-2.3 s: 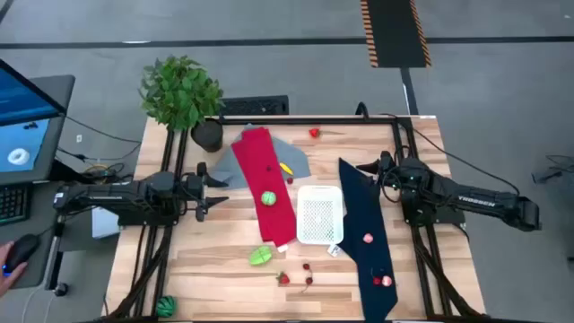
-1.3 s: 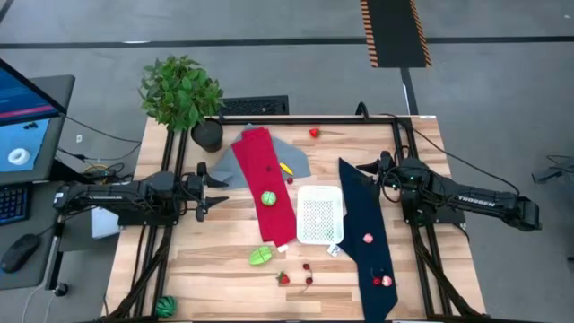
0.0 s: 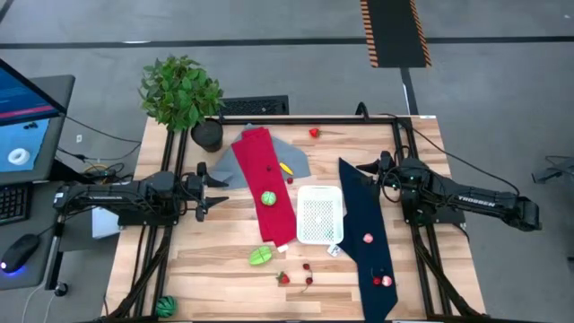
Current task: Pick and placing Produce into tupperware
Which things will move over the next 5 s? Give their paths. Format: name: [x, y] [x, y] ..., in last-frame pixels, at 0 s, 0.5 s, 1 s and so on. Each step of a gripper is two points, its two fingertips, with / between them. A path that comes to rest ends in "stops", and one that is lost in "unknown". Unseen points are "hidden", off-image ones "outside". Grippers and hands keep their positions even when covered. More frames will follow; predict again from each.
robot's left gripper: [229, 186]/[229, 198] [229, 186]/[229, 197] [228, 179]/[228, 189] [220, 168]/[220, 180] [215, 158]/[217, 168] stops
robot's right gripper: [352, 176]/[356, 167] [352, 176]/[356, 167] [352, 173]/[355, 165] [352, 189]/[351, 179] [350, 216]/[345, 204] [346, 221]/[349, 210] [365, 232]/[371, 223] [364, 244]/[372, 231] stops

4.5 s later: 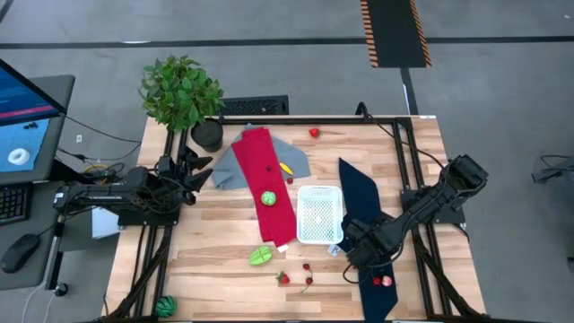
robot's right gripper: [361, 246]/[369, 234] [362, 248]/[370, 235] [361, 251]/[369, 239] [367, 246]/[374, 235] [364, 246]/[370, 237] [363, 247]/[369, 236] [361, 244]/[367, 233] [362, 241]/[366, 235] [364, 239]/[367, 233] [358, 234]/[360, 227] [347, 217]/[351, 211]

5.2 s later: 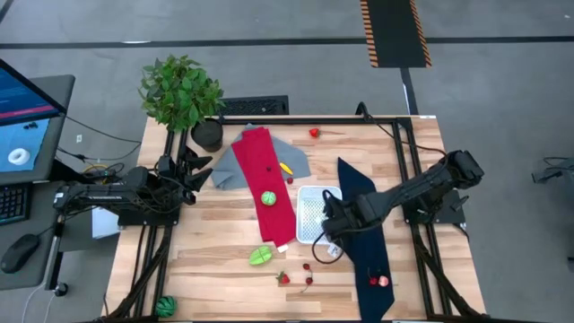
dark red cherry: [372, 280] [372, 280] [372, 280] [375, 281] [385, 284] stops
small pink peach: [383, 281] [383, 281] [383, 281] [385, 281] [395, 284] stops
white plastic basket: [319, 214] [319, 214] [319, 214] [321, 216] [329, 223] [329, 223] [329, 223] [327, 223] [323, 221] stops
robot's right gripper: [338, 217]/[341, 210] [325, 223]/[327, 215] [320, 231]/[326, 216] [337, 251]/[343, 235] [341, 261]/[348, 245] [343, 238]/[349, 224] [355, 241]/[355, 240] [355, 245]/[355, 244] [346, 237]/[346, 237] [360, 259]/[363, 254] [365, 277]/[375, 269]

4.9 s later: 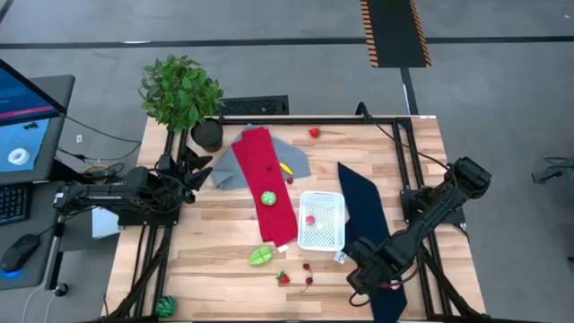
robot's right gripper: [365, 276]/[373, 269] [369, 281]/[380, 276] [367, 289]/[378, 284] [370, 284]/[382, 278] [374, 283]/[384, 278] [376, 283]/[383, 279] [377, 285]/[384, 281] [379, 284]/[381, 284] [378, 283]/[378, 282] [375, 278]/[375, 278] [368, 265]/[368, 265]

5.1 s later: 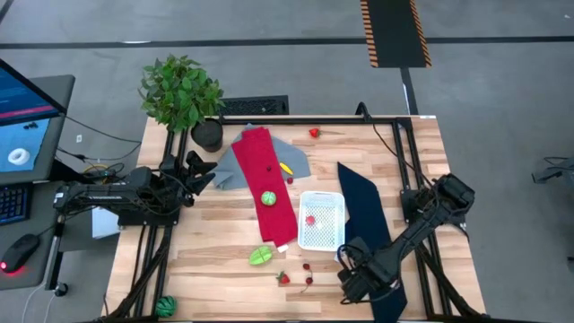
small pink peach: [310, 220] [307, 217] [299, 215] stops
white plastic basket: [321, 221] [317, 218] [309, 215] stops
robot's right gripper: [363, 262]/[363, 262] [340, 242]/[341, 241] [338, 230]/[338, 230] [319, 218]/[319, 218] [319, 216]/[319, 216] [323, 221]/[323, 221] [310, 223]/[312, 221] [309, 223]/[313, 219] [321, 248]/[323, 245] [369, 274]/[370, 273] [385, 282]/[388, 281]

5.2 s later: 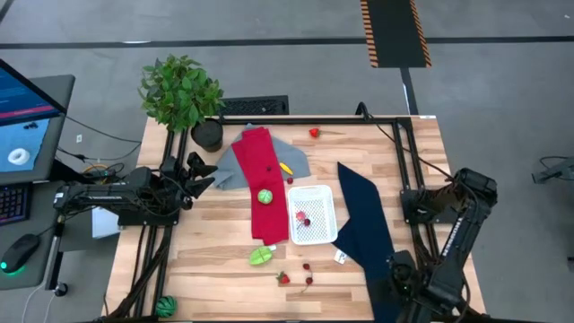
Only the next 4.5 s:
robot's right gripper: [390, 282]/[393, 282] [390, 278]/[393, 277] [381, 281]/[393, 277] [375, 288]/[387, 284] [384, 285]/[396, 283] stops

